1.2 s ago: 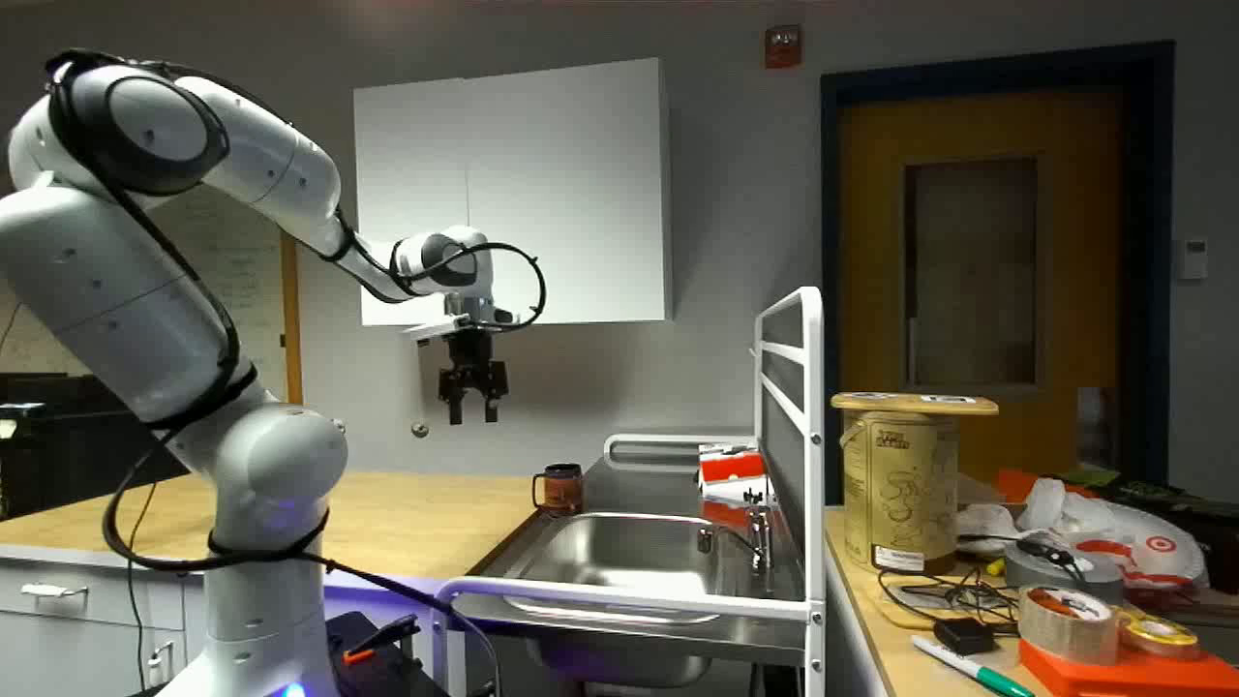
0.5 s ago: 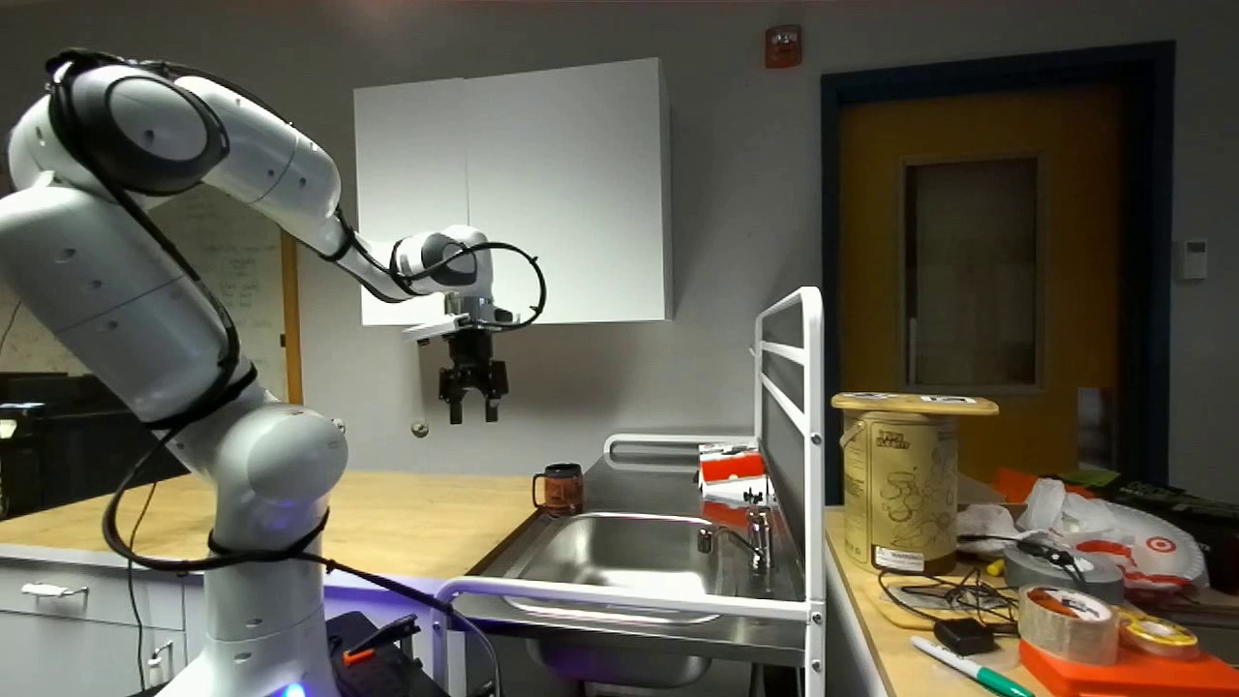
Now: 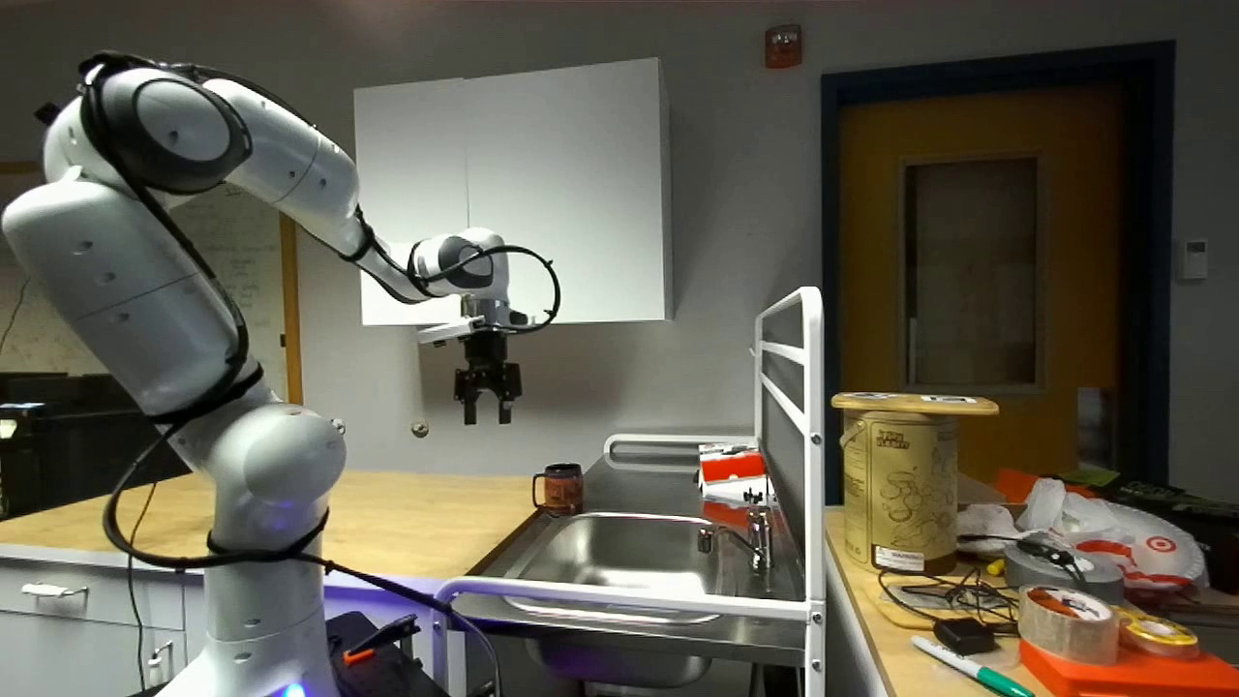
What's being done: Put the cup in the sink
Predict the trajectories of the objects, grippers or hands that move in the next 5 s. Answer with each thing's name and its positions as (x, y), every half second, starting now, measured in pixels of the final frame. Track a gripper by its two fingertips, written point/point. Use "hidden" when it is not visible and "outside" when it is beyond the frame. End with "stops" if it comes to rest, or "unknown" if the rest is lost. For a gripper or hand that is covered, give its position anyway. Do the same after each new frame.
orange mug with black rim: (561, 490) (561, 490) (561, 490) (561, 490) (561, 490) (561, 490) (561, 490) (561, 490) (561, 483) (581, 482) (608, 484)
gripper: (505, 421)/(472, 424) (557, 419)/(527, 420) (583, 423)/(558, 421) (594, 439)/(572, 437) (587, 458)/(566, 458) (578, 466)/(556, 467) (581, 477)/(560, 476) (577, 489)/(565, 488) (575, 479)/(573, 479) (596, 462)/(594, 462) (642, 461)/(640, 461)

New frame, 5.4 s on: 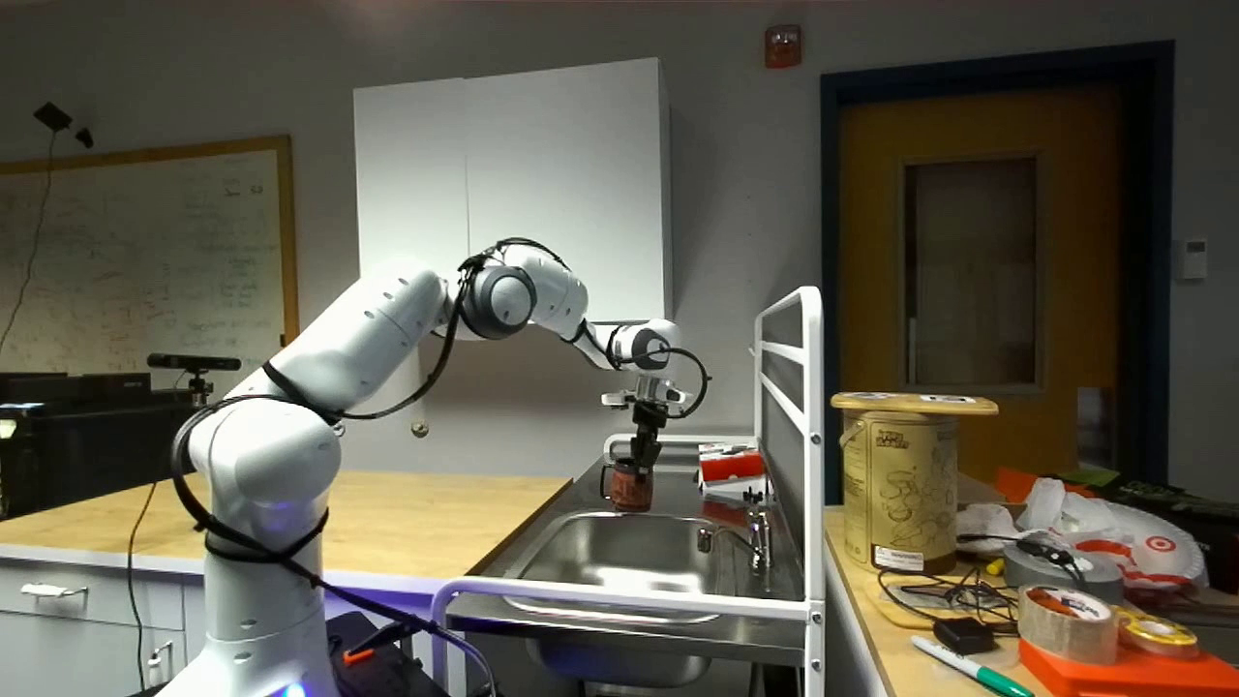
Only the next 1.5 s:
orange mug with black rim: (629, 486) (605, 529) (591, 563) (587, 567)
gripper: (641, 483)/(640, 482) (616, 526)/(615, 525) (604, 566)/(603, 565) (602, 568)/(601, 567)

